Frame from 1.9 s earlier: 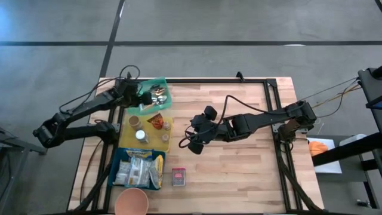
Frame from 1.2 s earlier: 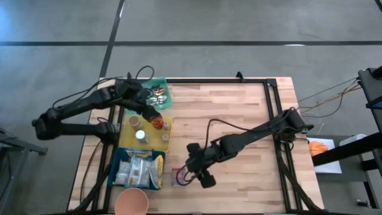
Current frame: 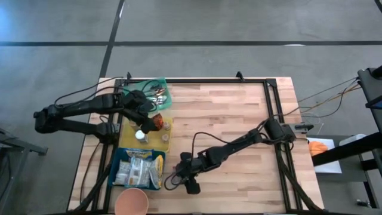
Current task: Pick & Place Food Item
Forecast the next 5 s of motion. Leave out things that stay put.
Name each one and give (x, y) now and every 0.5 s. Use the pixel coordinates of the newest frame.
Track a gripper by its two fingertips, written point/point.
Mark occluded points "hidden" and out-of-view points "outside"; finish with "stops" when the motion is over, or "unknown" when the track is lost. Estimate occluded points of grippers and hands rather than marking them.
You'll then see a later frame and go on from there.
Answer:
spice tin with red lid: (178, 177) hidden hidden (208, 140) (207, 140) hidden hidden hidden (205, 145) stops
robot's right gripper: (181, 182)/(180, 173) (193, 159)/(194, 151) (197, 141)/(205, 137) (202, 142)/(211, 142) (200, 139)/(208, 141) (194, 138)/(202, 140) (193, 138)/(201, 139) (197, 140)/(205, 141) (200, 141)/(211, 143) stops

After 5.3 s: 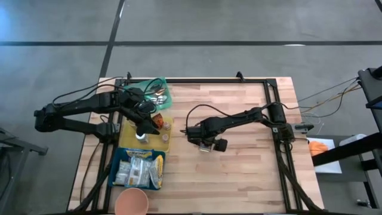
spice tin with red lid: (205, 145) (205, 144) (205, 144) (205, 144) (201, 142) (193, 143) (190, 148) (190, 155) (190, 157) (190, 152) (189, 147)
robot's left gripper: (158, 128)/(159, 134) (158, 128)/(159, 134) (158, 128)/(159, 134) (158, 128)/(159, 134) (158, 128)/(159, 134) (158, 128)/(159, 134) (158, 128)/(159, 134) (158, 128)/(159, 134) (159, 126)/(164, 129) (159, 133)/(167, 128) (160, 135)/(168, 129)
robot's right gripper: (200, 145)/(213, 149) (200, 145)/(213, 149) (199, 146)/(213, 148) (200, 146)/(210, 147) (189, 149)/(199, 147) (185, 150)/(194, 145) (194, 158)/(199, 148) (200, 168)/(201, 155) (196, 171)/(195, 158) (194, 154)/(197, 142) (195, 155)/(198, 143)

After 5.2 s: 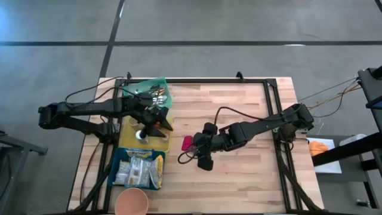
spice tin with red lid: (189, 145) (189, 143) (189, 143) (189, 144) (189, 145) (187, 142) (184, 141) (182, 137) (180, 134) (173, 132) (154, 126)
robot's left gripper: (164, 137)/(172, 131) (176, 141)/(182, 136) (178, 135)/(185, 132) (181, 136)/(187, 134) (179, 137)/(186, 135) (178, 136)/(188, 133) (178, 136)/(188, 132) (178, 137)/(187, 134) (180, 136)/(185, 135) (172, 135)/(178, 135) (152, 127)/(159, 128)
robot's right gripper: (195, 154)/(197, 142) (192, 151)/(194, 140) (191, 151)/(194, 140) (190, 150)/(193, 139) (192, 152)/(195, 142) (191, 151)/(194, 140) (185, 148)/(188, 138) (184, 143)/(187, 133) (183, 143)/(187, 133) (183, 146)/(188, 135) (186, 151)/(190, 140)

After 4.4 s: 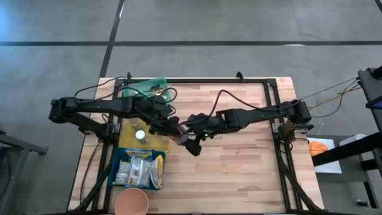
spice tin with red lid: (177, 134) (157, 125) (141, 129) (134, 130) (127, 131) hidden hidden (138, 136) (142, 136) stops
spice jar with white cap: (142, 137) (142, 137) (142, 137) (142, 137) (142, 137) (142, 137) (143, 137) (147, 136) hidden (156, 134) (157, 134)
robot's left gripper: (176, 136)/(182, 136) (154, 127)/(161, 128) (139, 126)/(147, 128) (129, 126)/(137, 128) (121, 131)/(129, 133) (121, 136)/(130, 137) (127, 137)/(135, 137) (132, 138)/(140, 137) (140, 138)/(148, 137) (142, 138)/(150, 138) (139, 138)/(152, 138)
robot's right gripper: (182, 146)/(188, 133) (186, 151)/(190, 140) stops

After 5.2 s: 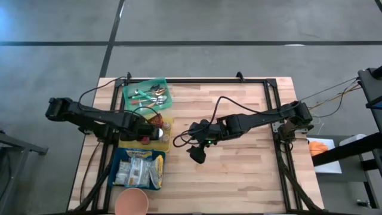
robot's left gripper: (138, 138)/(153, 138) (142, 133)/(155, 133) (150, 118)/(153, 119) (153, 124)/(153, 124) (145, 115)/(146, 116) (150, 127)/(151, 128) (147, 126)/(147, 127) (144, 126)/(144, 127) (144, 121)/(144, 122) (149, 121)/(149, 122) (148, 122)/(149, 123)
robot's right gripper: (187, 151)/(191, 140) (188, 149)/(191, 141) (191, 140)/(191, 140) (198, 130)/(198, 129) (207, 131)/(207, 130) (236, 138)/(236, 137) (242, 144)/(241, 143) (247, 141)/(247, 141) (247, 134)/(247, 133) (247, 134)/(246, 134) (242, 134)/(241, 134)

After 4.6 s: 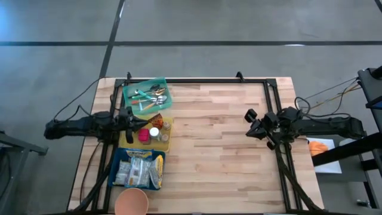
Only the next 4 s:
robot's right gripper: (246, 135)/(245, 134) (239, 132)/(239, 131) (238, 127)/(238, 126) stops

